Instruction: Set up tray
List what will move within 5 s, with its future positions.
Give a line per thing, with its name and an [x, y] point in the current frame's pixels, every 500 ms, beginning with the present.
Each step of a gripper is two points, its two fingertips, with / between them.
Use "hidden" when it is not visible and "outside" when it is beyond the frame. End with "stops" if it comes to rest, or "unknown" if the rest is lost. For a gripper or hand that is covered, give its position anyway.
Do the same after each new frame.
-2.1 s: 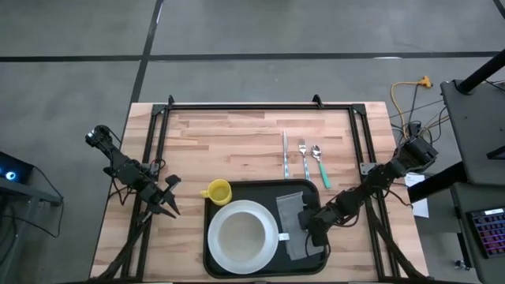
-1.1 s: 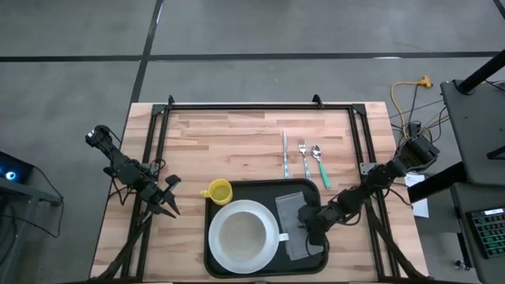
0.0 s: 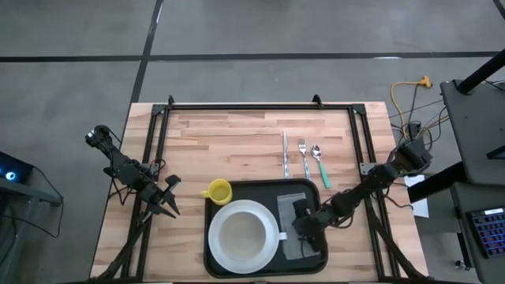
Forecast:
robot's right gripper: [299, 237]/[293, 224] [296, 237]/[294, 224] [301, 232]/[298, 219] [291, 229]/[289, 215] [291, 198]/[296, 186] [297, 169]/[306, 161] [301, 158]/[311, 152] [299, 161]/[310, 157] [299, 165]/[310, 161] stops

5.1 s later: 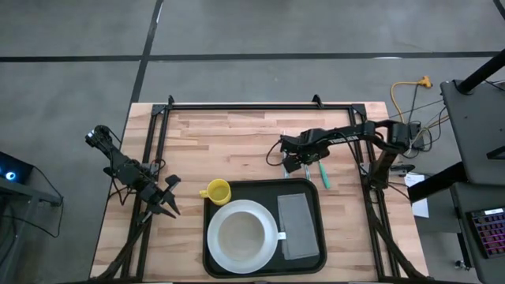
silver fork: [305, 159] [303, 159] [305, 160] [306, 170] [301, 193] [296, 212] [294, 223] [296, 228] stops
robot's right gripper: [299, 166]/[308, 161] [302, 164]/[303, 164] [305, 159]/[305, 158] [304, 169]/[304, 169] [299, 194]/[300, 194] [296, 217]/[297, 217] [293, 222]/[294, 222] [297, 227]/[298, 227] [297, 228]/[299, 228] stops

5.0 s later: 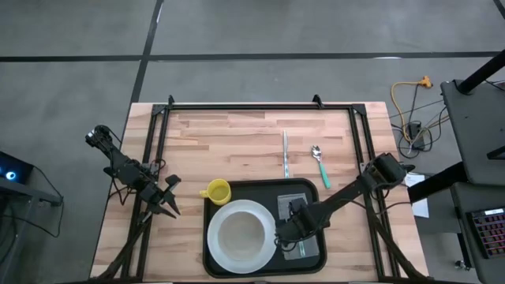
robot's right gripper: [296, 226]/[302, 225] [291, 226]/[295, 224] [290, 212]/[293, 211] [303, 195]/[308, 194] [323, 181]/[326, 180] [323, 171]/[326, 171] [320, 166]/[323, 165] [321, 169]/[324, 169] stops

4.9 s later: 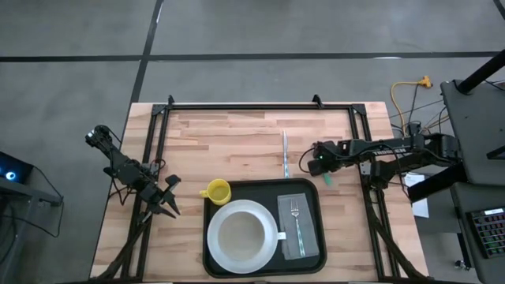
spoon with green handle: [323, 165] [325, 166] [326, 166] [327, 168] [324, 178] [317, 195] [303, 211] [290, 225] [289, 230] stops
robot's right gripper: [321, 169]/[324, 168] [325, 172]/[327, 171] [326, 173]/[328, 171] [329, 172]/[330, 172] [323, 180]/[324, 179] [318, 197]/[320, 196] [304, 216]/[305, 215] [288, 229]/[290, 228] [290, 235]/[292, 235] stops

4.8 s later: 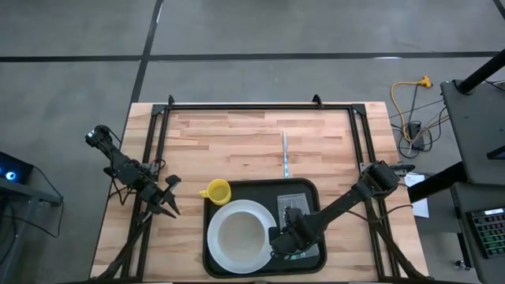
robot's right gripper: [290, 236]/[292, 236] [289, 238]/[293, 238] [290, 238]/[295, 238] [290, 238]/[295, 237] [290, 238]/[296, 237] [291, 235]/[297, 235] [290, 223]/[295, 222] [282, 208]/[286, 207] [277, 185]/[281, 184] [279, 171]/[283, 170] [283, 166]/[286, 165]

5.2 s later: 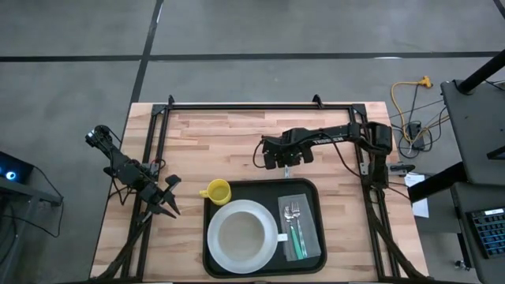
silver knife: [286, 155] [286, 155] [284, 155] [283, 155] [282, 155] [286, 155] [292, 167] [299, 186] [303, 202] [305, 218] [308, 233]
robot's right gripper: [284, 165]/[288, 164] [281, 165]/[284, 164] [283, 167]/[286, 167] [285, 168]/[288, 167] [286, 168]/[287, 167] [290, 163]/[291, 162] [297, 179]/[298, 178] [301, 200]/[302, 199] [304, 223]/[305, 222] [304, 234]/[305, 234] [309, 238]/[310, 238]

